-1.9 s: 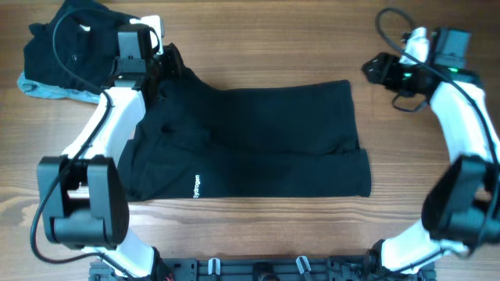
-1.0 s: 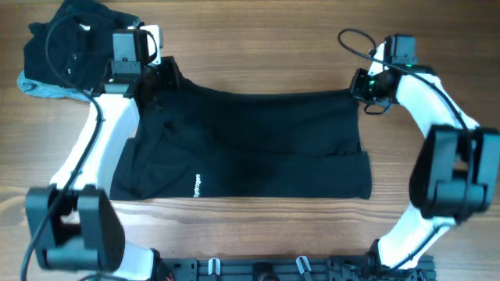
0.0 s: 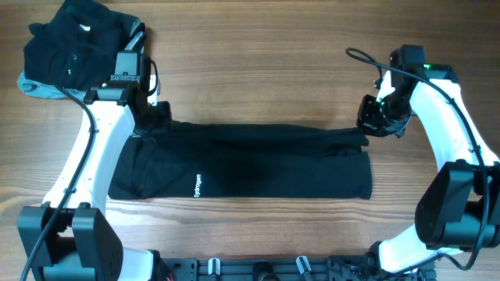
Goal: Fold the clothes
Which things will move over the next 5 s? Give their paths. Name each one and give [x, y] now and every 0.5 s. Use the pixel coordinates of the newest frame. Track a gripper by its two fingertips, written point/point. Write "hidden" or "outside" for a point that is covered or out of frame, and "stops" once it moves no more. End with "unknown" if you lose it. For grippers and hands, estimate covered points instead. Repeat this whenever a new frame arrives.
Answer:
black shirt with white logo: [240, 162] [240, 165] [240, 167] [241, 168] [245, 167] [248, 167] [246, 167] [253, 164] [258, 160] [239, 162] [237, 162]
robot's left gripper: [157, 127]/[157, 127] [155, 154]/[157, 154] [154, 157]/[156, 157] [148, 155]/[163, 153] [171, 170]/[179, 168] [169, 170]/[186, 166] [165, 148]/[184, 144] [155, 134]/[178, 129] stops
robot's right gripper: [364, 129]/[365, 129] [367, 134]/[368, 135] [363, 160]/[371, 162] [356, 151]/[377, 161] [357, 150]/[361, 153] [360, 133]/[379, 145] [350, 152]/[368, 166] [368, 158]/[369, 158] [347, 140]/[348, 141] [280, 148]/[284, 149] [292, 147]/[295, 148]

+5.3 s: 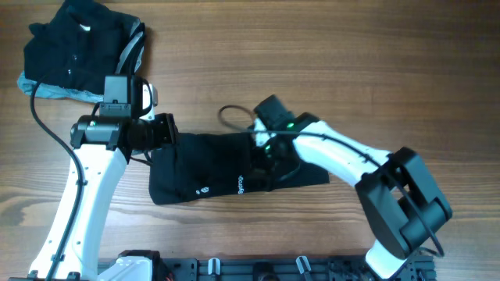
black shirt with white logo: [237, 162] [237, 162] [237, 162] [244, 161] [243, 158] [243, 155] [250, 158] [258, 162] [261, 163] [259, 163] [271, 162]
robot's left gripper: [153, 137]/[176, 132] [146, 148]/[176, 137] [151, 169]/[178, 152] [177, 158]/[193, 151] [187, 167]/[187, 167] [204, 126]/[204, 126] [252, 136]/[252, 136] [279, 152]/[291, 151] [239, 129]/[254, 125] [212, 130]/[230, 127] [204, 128]/[222, 123]
robot's right gripper: [243, 171]/[245, 172] [287, 146]/[293, 148] [303, 158]/[309, 160] [303, 158]/[308, 160] [303, 156]/[309, 158] [309, 151]/[316, 153] [313, 164]/[321, 166] [313, 164]/[321, 166] [310, 168]/[321, 171] [269, 174]/[286, 170] [285, 169]/[286, 169]

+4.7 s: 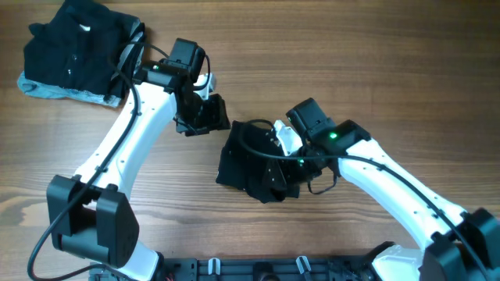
black shirt with white logo: [259, 162] [279, 161] [282, 162] [282, 163] [281, 163] [281, 163] [274, 163] [262, 164] [238, 154] [168, 104] [97, 54]
robot's left gripper: [210, 130]/[228, 126] [202, 128]/[222, 123] [210, 133]/[223, 130] [243, 145]/[250, 144] [235, 150]/[245, 147] [212, 152]/[235, 141] [235, 167]/[258, 158] [262, 163]/[264, 162] [216, 139]/[219, 138] [97, 26]/[101, 25] [62, 39]/[66, 37]
robot's right gripper: [264, 179]/[278, 176] [310, 158]/[311, 158] [309, 159]/[323, 158] [292, 163]/[295, 163] [290, 163]/[296, 164] [288, 149]/[300, 150] [282, 161]/[293, 167] [281, 160]/[292, 166] [279, 133]/[293, 135] [281, 127]/[296, 130] [282, 124]/[297, 128]

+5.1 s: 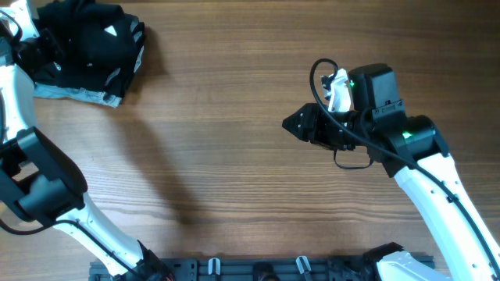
black shirt with white logo: [83, 44] [74, 45] [72, 45] [78, 45] [75, 45] [71, 45] stops
robot's left gripper: [54, 37]/[62, 35] [35, 55]/[48, 48] [2, 25]/[3, 25] [57, 44]/[74, 33] [87, 69]/[135, 67] [67, 151]/[128, 139] [63, 156]/[125, 144] [62, 156]/[124, 143] [63, 156]/[124, 143] [63, 156]/[124, 143] [58, 120]/[121, 109]
robot's right gripper: [282, 123]/[296, 128] [282, 123]/[296, 129] [282, 123]/[297, 129] [284, 124]/[297, 129] [329, 99]/[361, 98] [330, 134]/[379, 127] [326, 119]/[377, 100] [366, 141]/[420, 133] [350, 145]/[393, 139] [347, 146]/[389, 141] [347, 146]/[389, 141]

